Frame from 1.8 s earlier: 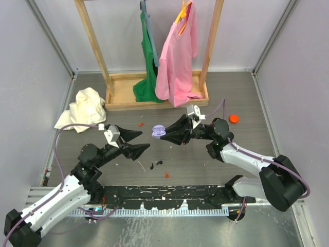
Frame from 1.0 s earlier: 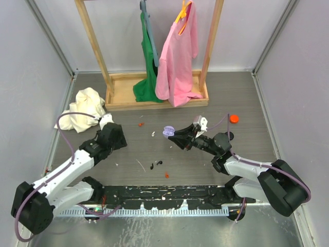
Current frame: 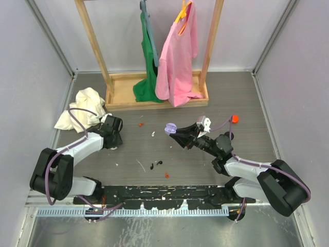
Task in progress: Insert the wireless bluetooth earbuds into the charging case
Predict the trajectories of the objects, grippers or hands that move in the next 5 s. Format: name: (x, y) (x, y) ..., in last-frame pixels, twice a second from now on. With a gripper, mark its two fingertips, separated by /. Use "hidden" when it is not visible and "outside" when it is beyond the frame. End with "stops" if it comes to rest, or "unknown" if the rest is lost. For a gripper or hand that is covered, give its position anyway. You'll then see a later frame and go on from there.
purple earbud: hidden (131, 148) (133, 149) (136, 150) (136, 150) (137, 154) (139, 160) stops
robot's left gripper: (113, 145)/(118, 143) (123, 143)/(125, 142) (135, 148)/(138, 148) (141, 150)/(144, 150) (131, 147)/(140, 146) (132, 151)/(138, 150) (136, 148)/(141, 147) (135, 152)/(141, 152) (136, 156)/(142, 157) (138, 157)/(143, 159) (137, 158)/(142, 160)

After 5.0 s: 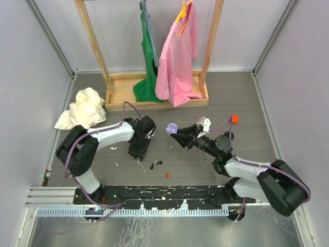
robot's left gripper: (137, 158)/(142, 160) (137, 159)/(141, 160) (139, 154)/(142, 155) (145, 140)/(148, 140) (151, 130)/(153, 131) (163, 128)/(165, 130) (166, 130)/(168, 131) (166, 128)/(168, 129) (167, 128)/(169, 130) (167, 129)/(170, 130) (164, 129)/(169, 132)

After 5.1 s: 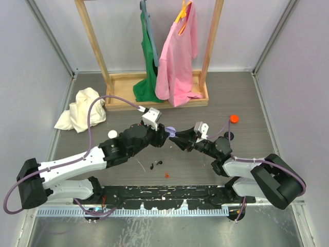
purple charging case: (170, 132) (166, 134) (162, 136) (160, 137) (159, 138) (171, 127) (187, 117) (193, 115) stops
robot's left gripper: (162, 129)/(169, 133) (150, 126)/(161, 131) (155, 130)/(162, 134) (159, 135)/(163, 139) (155, 135)/(158, 140) (132, 135)/(144, 136) (114, 138)/(128, 135) (108, 139)/(123, 135) (104, 135)/(119, 131) (105, 136)/(119, 134) (108, 135)/(120, 134)
robot's right gripper: (170, 137)/(172, 133) (167, 139)/(168, 134) (161, 141)/(162, 136) (159, 142)/(159, 137) (159, 143)/(160, 139) (171, 129)/(173, 127) (188, 115)/(191, 116) (192, 116)/(197, 119) (194, 124)/(203, 128) stops

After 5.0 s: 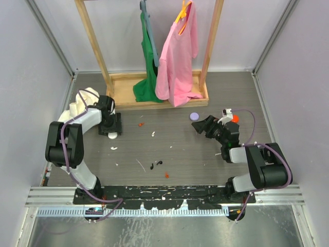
white charging case: (113, 134) (117, 135) (126, 140) hidden (146, 138) (152, 139) (153, 138) (154, 140) (156, 143) (158, 146) (159, 148)
robot's left gripper: (109, 135)/(120, 134) (114, 137)/(123, 136) (122, 141)/(131, 141) (134, 136)/(143, 139) (143, 137)/(150, 141) (149, 136)/(156, 143) (151, 136)/(157, 142) (148, 137)/(157, 148) (150, 141)/(155, 151) (158, 147)/(160, 154) (159, 150)/(160, 153)
robot's right gripper: (193, 123)/(202, 126) (192, 124)/(201, 127) (185, 124)/(193, 124) (172, 126)/(180, 123) (158, 129)/(165, 124) (151, 138)/(158, 133) (152, 139)/(155, 137) (154, 140)/(157, 137) (159, 143)/(160, 139) (159, 147)/(160, 143) (159, 150)/(159, 146)

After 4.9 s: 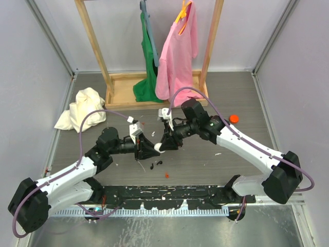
white charging case: (159, 148) (158, 147) (157, 146) (157, 146) (154, 139) (154, 135) (154, 133) (155, 132) (158, 133) (163, 132) (168, 134)
robot's left gripper: (159, 150)/(160, 153) (158, 149)/(159, 152) (157, 148)/(157, 151) (156, 149)/(157, 152) (153, 143)/(155, 146) (154, 138)/(155, 141) (155, 136)/(156, 139) (157, 137)/(157, 140) (152, 133)/(155, 141) (132, 135)/(142, 136) (109, 148)/(120, 143)
robot's right gripper: (159, 150)/(160, 146) (160, 150)/(160, 143) (160, 147)/(161, 141) (161, 135)/(163, 129) (165, 141)/(168, 132) (160, 140)/(161, 131) (156, 140)/(157, 133) (156, 138)/(156, 133) (159, 137)/(159, 132) (164, 136)/(165, 132) (168, 138)/(170, 134)

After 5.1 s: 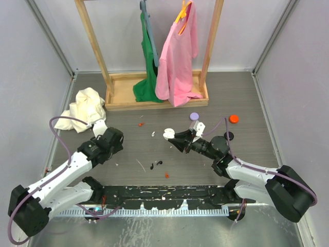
robot's left gripper: (107, 149)/(117, 144) (106, 148)/(113, 144) (109, 147)/(114, 144) (111, 148)/(114, 146) (118, 140)/(119, 139) (134, 134)/(135, 134) (154, 131)/(155, 132) (165, 132)/(166, 133) (170, 137)/(171, 138) (166, 134)/(167, 135) (149, 144)/(150, 145)

